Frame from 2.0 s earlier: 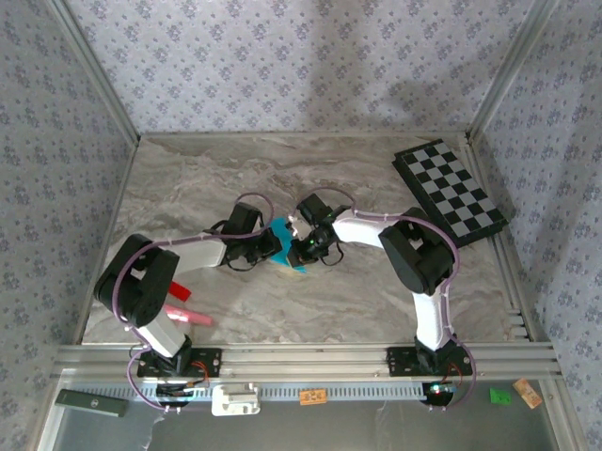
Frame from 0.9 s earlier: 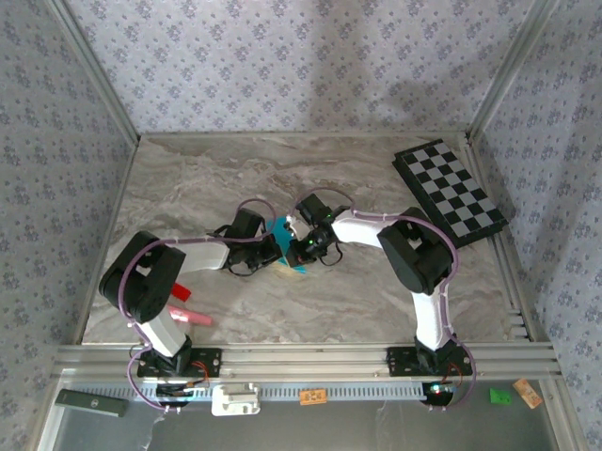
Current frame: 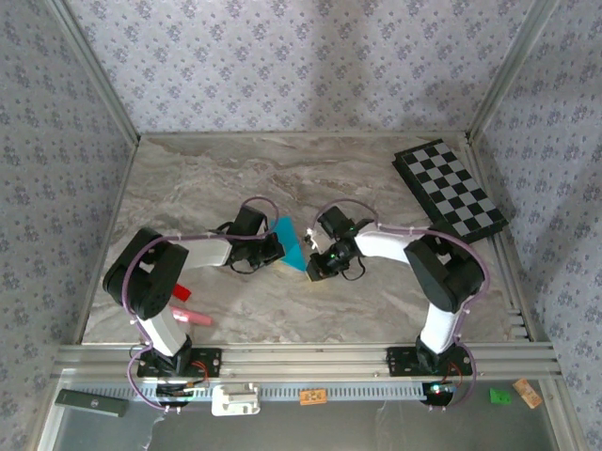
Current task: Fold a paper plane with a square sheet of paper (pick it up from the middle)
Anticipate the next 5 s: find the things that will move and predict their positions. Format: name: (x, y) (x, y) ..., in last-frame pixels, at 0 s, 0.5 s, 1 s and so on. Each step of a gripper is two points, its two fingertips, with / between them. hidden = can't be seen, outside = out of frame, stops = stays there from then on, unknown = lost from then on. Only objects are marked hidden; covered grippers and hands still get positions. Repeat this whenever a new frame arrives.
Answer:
blue folded paper: (284, 242) (281, 240) (280, 240) (280, 240) (281, 239) (281, 235) stops
robot's left gripper: (282, 255)/(282, 255) (265, 238)/(273, 230) (260, 251)/(265, 245) (268, 247)/(272, 242) (275, 242)/(277, 240) (277, 237)/(278, 236) (275, 232)/(276, 232) (275, 235)/(275, 233) (273, 236)/(275, 233) (253, 228)/(258, 219) (262, 243)/(267, 236)
robot's right gripper: (310, 278)/(312, 277) (294, 254)/(299, 252) (292, 253)/(297, 252) (295, 251)/(299, 251) (299, 248)/(303, 248) (301, 240)/(312, 236) (288, 251)/(297, 244) (287, 249)/(294, 244) (290, 247)/(293, 245) stops

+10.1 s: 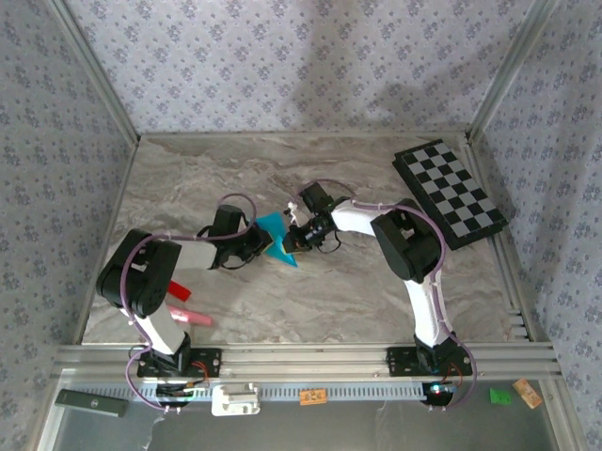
robot's left gripper: (272, 242)/(272, 241) (277, 238)/(278, 238) (278, 238)/(279, 237) (279, 235)/(280, 234) (283, 236)/(284, 235) (285, 234)/(286, 233) (285, 233)/(286, 232) stops

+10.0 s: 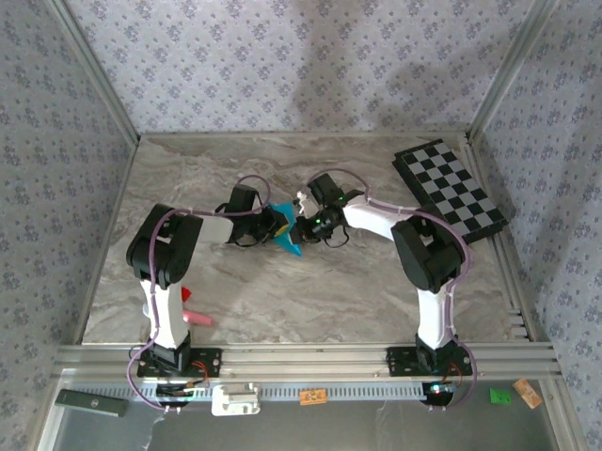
robot's right gripper: (292, 242)/(294, 242) (290, 247)/(292, 247) (291, 249)/(293, 249) (292, 250)/(294, 250) (293, 253)/(295, 253) (295, 254)/(296, 254) (297, 256)/(298, 256) (297, 246)/(299, 247) (296, 249)/(299, 250) (300, 254)/(302, 254) (301, 256)/(303, 256)

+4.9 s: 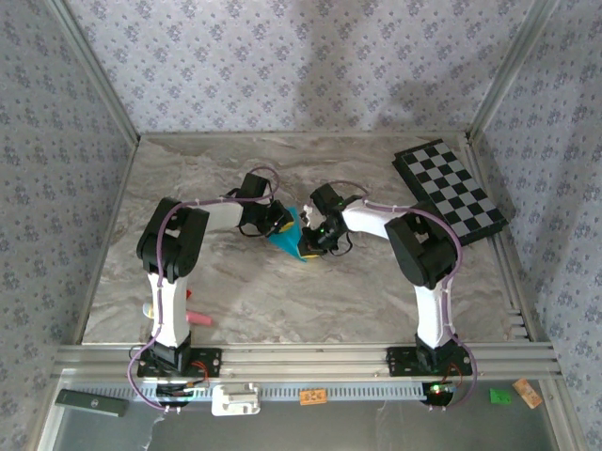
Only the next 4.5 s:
robot's left gripper: (289, 226)/(291, 224) (289, 226)/(291, 224) (290, 226)/(291, 224) (290, 226)/(291, 224) (290, 226)/(292, 225) (290, 226)/(292, 224) (291, 226)/(292, 224) (289, 224)/(292, 222) (298, 238)/(299, 237) (298, 239)/(299, 239)

